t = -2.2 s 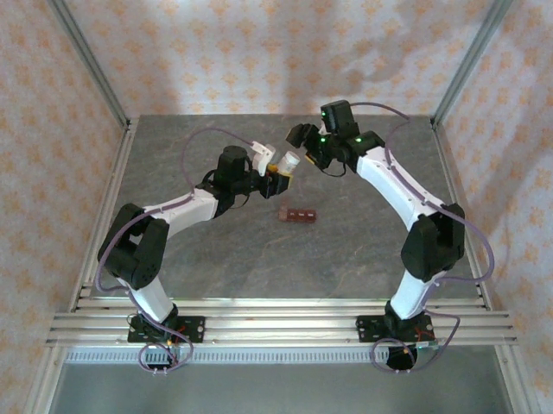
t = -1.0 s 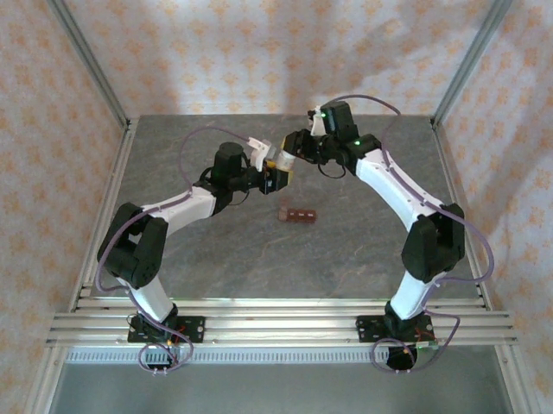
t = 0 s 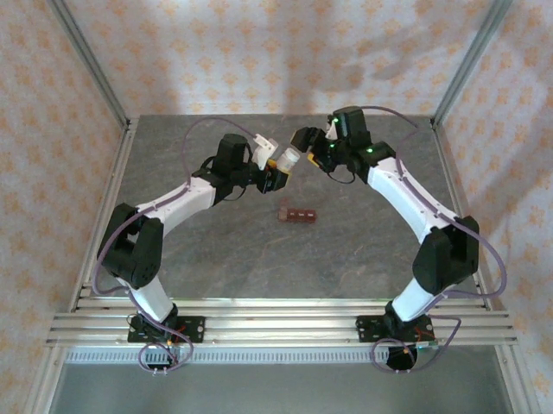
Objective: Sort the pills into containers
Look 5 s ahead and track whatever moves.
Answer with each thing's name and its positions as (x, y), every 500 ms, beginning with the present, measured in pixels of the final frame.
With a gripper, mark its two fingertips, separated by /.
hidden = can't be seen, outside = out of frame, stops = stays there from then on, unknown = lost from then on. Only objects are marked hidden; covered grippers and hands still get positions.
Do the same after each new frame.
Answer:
robot's right gripper: (293, 143)/(308, 156) (287, 152)/(297, 160) (292, 154)/(298, 158) (295, 146)/(309, 156) (292, 146)/(306, 161) (291, 154)/(297, 160) (289, 145)/(299, 152) (299, 141)/(313, 156) (296, 145)/(309, 161) (291, 149)/(301, 162) (294, 153)/(299, 161)

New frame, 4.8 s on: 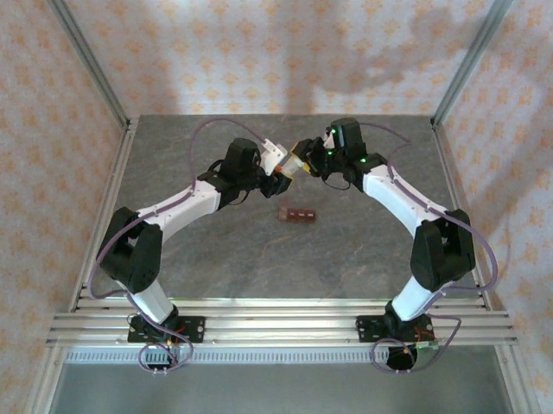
white pill bottle: (288, 171) (287, 170) (283, 162) (278, 168) (274, 175) (269, 184) (269, 192) (268, 202) stops
white bottle cap: (297, 160) (302, 158) (327, 168) (345, 198) (349, 214) stops
robot's left gripper: (283, 170)/(291, 179) (284, 171)/(292, 178) (283, 160)/(291, 168) (276, 169)/(284, 176) (271, 178)/(280, 185) (267, 187)/(275, 193) (264, 196)/(273, 202) (264, 209)/(272, 215) stops
robot's right gripper: (293, 153)/(299, 161) (298, 151)/(304, 158) (322, 155)/(330, 162) (344, 199)/(355, 204) (344, 207)/(362, 216) (335, 188)/(358, 198) (314, 199)/(339, 207) (313, 200)/(327, 205) (312, 204)/(316, 205) (311, 210)/(313, 211) (308, 207)/(320, 211)

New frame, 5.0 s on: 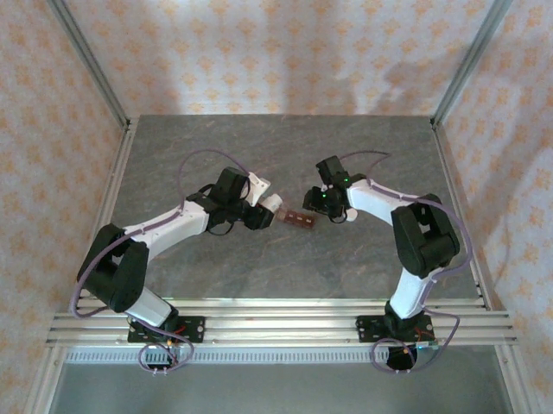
robot's right gripper: (308, 206)/(321, 211) (307, 206)/(327, 212) (308, 214)/(328, 219) (307, 216)/(327, 221) stops

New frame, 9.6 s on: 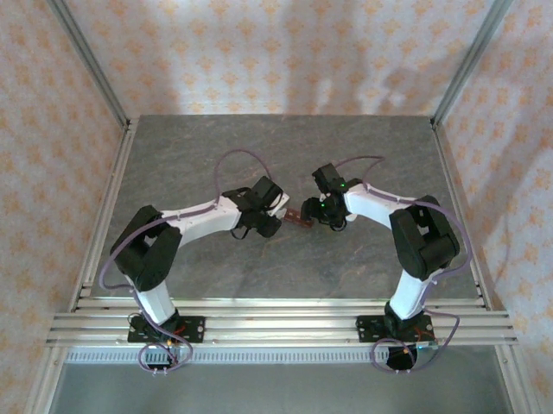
white pill bottle: (274, 216) (275, 200) (276, 184) (280, 171) (283, 158) (284, 158) (284, 159) (285, 161) (287, 169) (289, 177) (292, 184)
white bottle cap: (350, 215) (350, 215) (350, 215) (350, 215) (350, 215) (350, 215) (350, 215) (349, 212) (342, 191) (335, 171) (324, 168)
robot's left gripper: (264, 219)/(273, 226) (269, 207)/(279, 213) (272, 185)/(282, 192) (279, 166)/(290, 174) (285, 154)/(294, 163) (286, 155)/(295, 164) (287, 156)/(295, 165) (287, 156)/(295, 165) (288, 161)/(296, 170) (289, 174)/(297, 182) (289, 181)/(297, 190)
robot's right gripper: (307, 218)/(326, 222) (308, 211)/(328, 215) (322, 183)/(344, 189) (331, 183)/(353, 190) (339, 204)/(361, 210) (342, 210)/(363, 214) (343, 213)/(361, 217) (346, 213)/(357, 216) (343, 194)/(353, 197) (332, 163)/(343, 165) (318, 166)/(328, 168)

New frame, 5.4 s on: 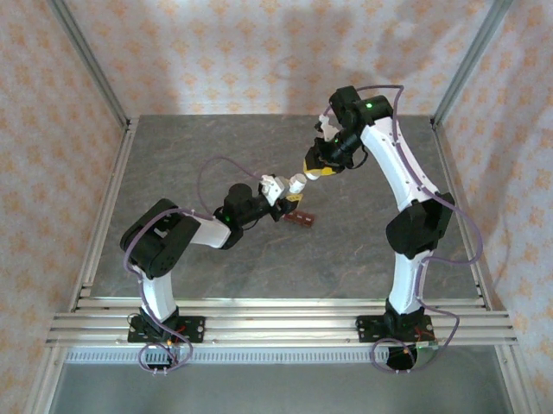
white pill bottle: (295, 189) (297, 193) (297, 196) (297, 200) (297, 202) (296, 202) (296, 200) (296, 200) (298, 199) (301, 195) (304, 192)
white bottle cap: (312, 174) (307, 181) (305, 185) (305, 189) (304, 192) (303, 192) (303, 190) (303, 190) (304, 188) (307, 185) (310, 181)
robot's left gripper: (293, 184)/(300, 194) (296, 186)/(303, 196) (297, 189)/(303, 200) (296, 194)/(303, 204) (296, 197)/(302, 207) (295, 196)/(302, 206) (295, 196)/(301, 206) (295, 197)/(302, 206) (298, 194)/(305, 204) (300, 191)/(307, 202) (303, 189)/(310, 199)
robot's right gripper: (309, 172)/(317, 173) (304, 179)/(313, 180) (302, 184)/(311, 185) (301, 190)/(310, 191) (300, 193)/(308, 194) (299, 191)/(307, 193) (298, 189)/(306, 193) (298, 190)/(307, 194) (294, 188)/(307, 193) (294, 171)/(312, 180) (324, 147)/(341, 156)

